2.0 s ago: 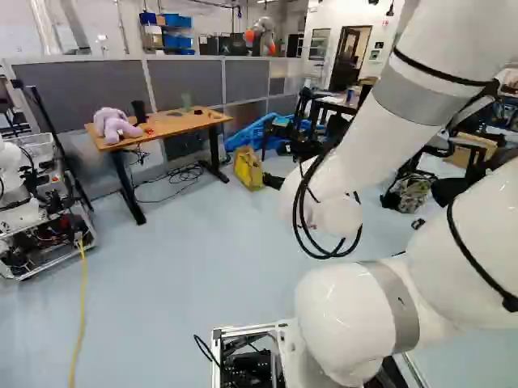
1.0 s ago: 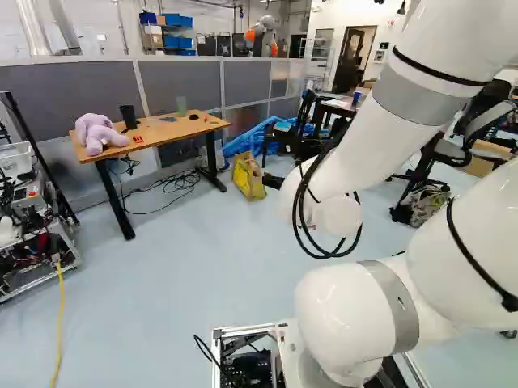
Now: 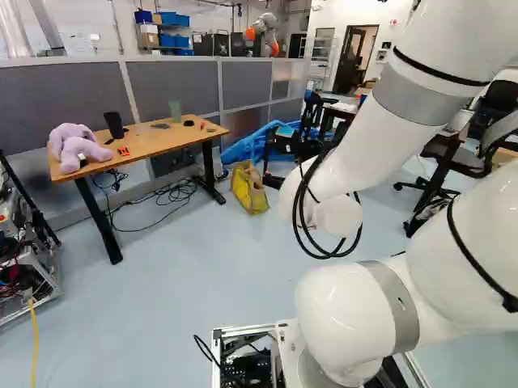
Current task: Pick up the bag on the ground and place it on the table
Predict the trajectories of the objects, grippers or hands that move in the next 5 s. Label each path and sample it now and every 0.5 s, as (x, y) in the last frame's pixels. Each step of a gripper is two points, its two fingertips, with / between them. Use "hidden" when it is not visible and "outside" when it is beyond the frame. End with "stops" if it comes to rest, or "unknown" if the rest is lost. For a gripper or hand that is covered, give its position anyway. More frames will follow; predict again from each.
brown tote bag with yellow lemon print: (250, 188) (251, 194) (251, 202) (252, 212) (253, 224) (255, 235) (255, 243) (256, 250) (257, 255) stops
robot's right gripper: (269, 175)/(304, 174) (269, 175)/(304, 174) (269, 175)/(304, 174) (269, 175)/(304, 174) (269, 175)/(304, 174) (269, 175)/(304, 174) (269, 175)/(304, 174) (268, 174)/(303, 173) (266, 174)/(299, 173) (265, 182)/(296, 182) (262, 191)/(293, 190)

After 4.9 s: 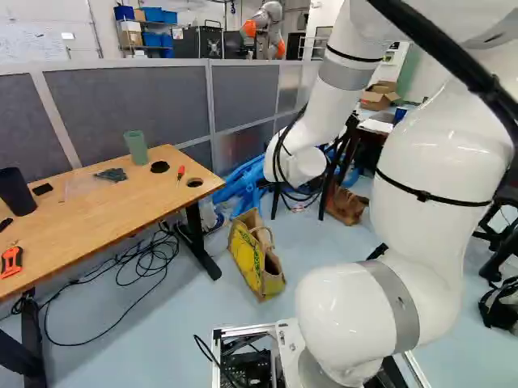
robot's right gripper: (263, 189)/(293, 188) (261, 202)/(290, 201) (256, 210)/(285, 209) (255, 214)/(283, 213) (255, 220)/(282, 219) (254, 224)/(281, 223) (253, 227)/(279, 226) (253, 229)/(278, 228) (252, 231)/(276, 230) (251, 234)/(275, 233) (252, 241)/(274, 235)

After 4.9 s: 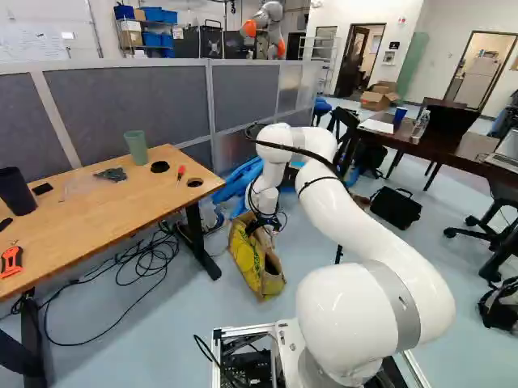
brown tote bag with yellow lemon print: (257, 255) (257, 255) (257, 255) (257, 255) (257, 257) (257, 259) (258, 256) (259, 252) (260, 248) (260, 244) (260, 240)
robot's right gripper: (251, 239)/(274, 234) (252, 245)/(272, 237) (252, 250)/(272, 241) (251, 254)/(271, 245) (253, 256)/(269, 249) (260, 254)/(263, 253) (261, 251)/(262, 251) (261, 247)/(262, 247) (262, 243)/(262, 242) (262, 238)/(263, 238) (262, 234)/(263, 234)

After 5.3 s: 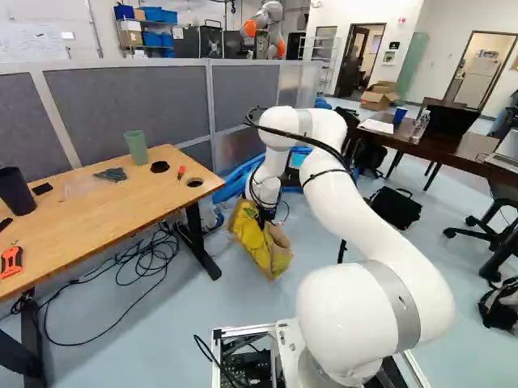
brown tote bag with yellow lemon print: (260, 238) (260, 233) (260, 227) (261, 221) (261, 215) (261, 210) (261, 204) (261, 198) (262, 193) (263, 190) (264, 187)
robot's right gripper: (263, 231)/(264, 231) (263, 226)/(264, 226) (263, 220)/(264, 220) (263, 216)/(264, 215) (264, 210)/(265, 210) (264, 205)/(265, 204) (264, 200)/(265, 199) (264, 194)/(265, 193) (265, 189)/(266, 188) (266, 186)/(267, 186) (266, 183)/(267, 183)

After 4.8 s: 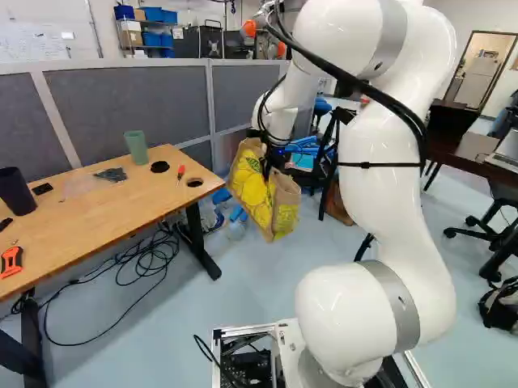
brown tote bag with yellow lemon print: (264, 188) (265, 185) (265, 180) (266, 175) (266, 169) (267, 163) (267, 156) (267, 147) (268, 137) (268, 128) (268, 118)
robot's right gripper: (266, 185)/(267, 185) (266, 181)/(267, 181) (267, 176)/(268, 176) (267, 171)/(268, 170) (268, 165)/(270, 164) (268, 157)/(270, 157) (268, 149)/(269, 149) (268, 140)/(269, 140) (268, 132)/(269, 132) (267, 122)/(269, 122) (267, 113)/(268, 113)

